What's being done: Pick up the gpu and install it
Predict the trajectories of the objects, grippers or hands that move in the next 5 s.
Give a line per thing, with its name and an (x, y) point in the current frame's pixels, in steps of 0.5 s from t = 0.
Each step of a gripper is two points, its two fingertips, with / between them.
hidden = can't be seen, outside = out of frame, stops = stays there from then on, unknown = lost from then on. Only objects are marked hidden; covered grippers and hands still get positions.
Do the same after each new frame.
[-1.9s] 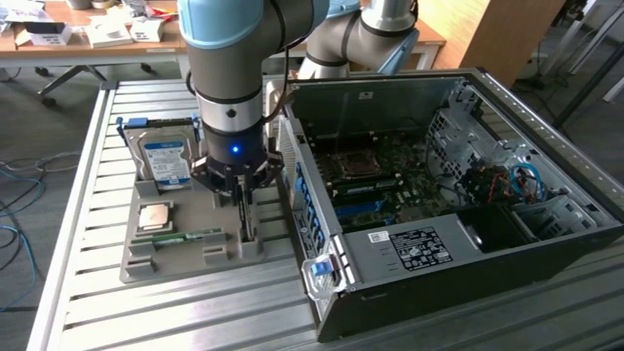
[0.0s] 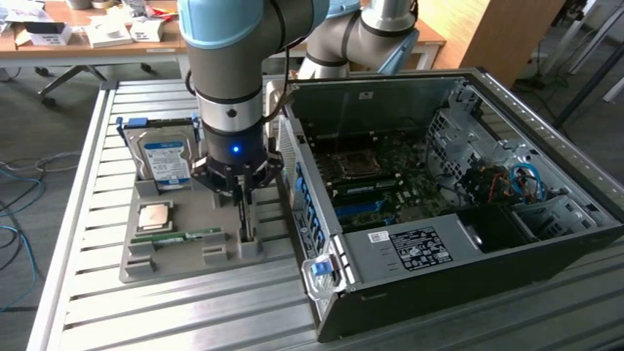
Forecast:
graphics card: (243, 203) (242, 198) (242, 193) (241, 187) (241, 181) (240, 170) (239, 158) (239, 147) (238, 136) (237, 127) (237, 118)
gripper: (247, 197)/(238, 198) (248, 197)/(238, 198) (247, 193)/(237, 194) (247, 186)/(237, 187) (246, 177)/(235, 178) (245, 167)/(234, 168) (245, 156)/(233, 157) (244, 145)/(232, 146) (243, 133)/(231, 134) (243, 123)/(230, 123) (242, 114)/(229, 115)

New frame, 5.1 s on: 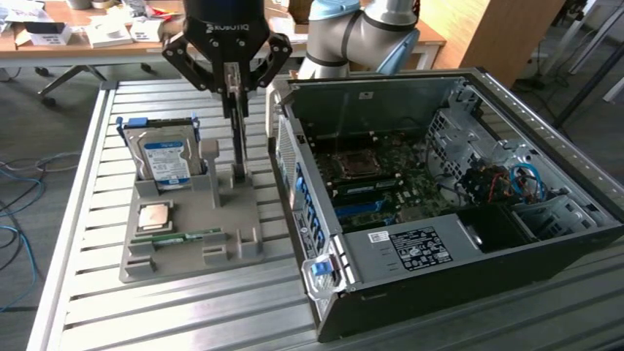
graphics card: (237, 116) (237, 114) (237, 111) (242, 110) (253, 109) (268, 108) (282, 107) (294, 105) (307, 104) (321, 103) (335, 102)
gripper: (242, 113)/(229, 114) (242, 109)/(228, 109) (242, 108)/(228, 109) (244, 108)/(231, 109) (255, 107)/(242, 108) (270, 106)/(257, 106) (284, 105)/(272, 105) (296, 104)/(284, 104) (308, 102)/(296, 103) (323, 101)/(311, 101) (338, 99)/(327, 99)

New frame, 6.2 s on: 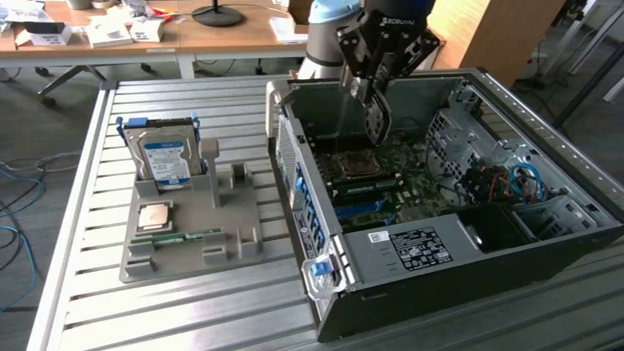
graphics card: (369, 98) (380, 97) (391, 96) (402, 95) (412, 93) (421, 93) (428, 92) (435, 92) stops
gripper: (373, 96)/(362, 96) (384, 95)/(374, 95) (397, 94)/(387, 94) (408, 93)/(398, 93) (418, 92)/(408, 93) (427, 91)/(417, 92) (434, 91)/(425, 91) (441, 90)/(431, 90) stops

